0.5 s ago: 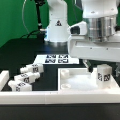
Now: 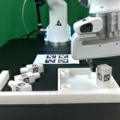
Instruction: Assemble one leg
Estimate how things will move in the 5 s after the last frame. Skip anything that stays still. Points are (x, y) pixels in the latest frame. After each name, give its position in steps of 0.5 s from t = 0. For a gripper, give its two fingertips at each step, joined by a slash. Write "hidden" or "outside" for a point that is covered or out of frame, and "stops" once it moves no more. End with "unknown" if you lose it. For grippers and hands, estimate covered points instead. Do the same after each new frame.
white table leg with tags: (104, 76) (104, 76) (103, 76) (104, 76) (104, 76) (104, 76) (104, 76) (103, 76) (97, 76) (96, 76) (95, 76)
white square tabletop: (85, 80) (85, 80) (85, 80) (85, 80) (85, 80) (85, 80) (85, 80) (83, 80) (78, 79) (77, 79) (77, 79)
gripper: (96, 72)/(118, 69) (99, 71)/(113, 71) (103, 70)/(112, 72) (107, 70)/(112, 73) (107, 69)/(113, 74) (100, 69)/outside (92, 76)/(114, 73) (98, 75)/(109, 74) (94, 74)/(103, 76) (90, 74)/(99, 76) (88, 68)/(107, 70)

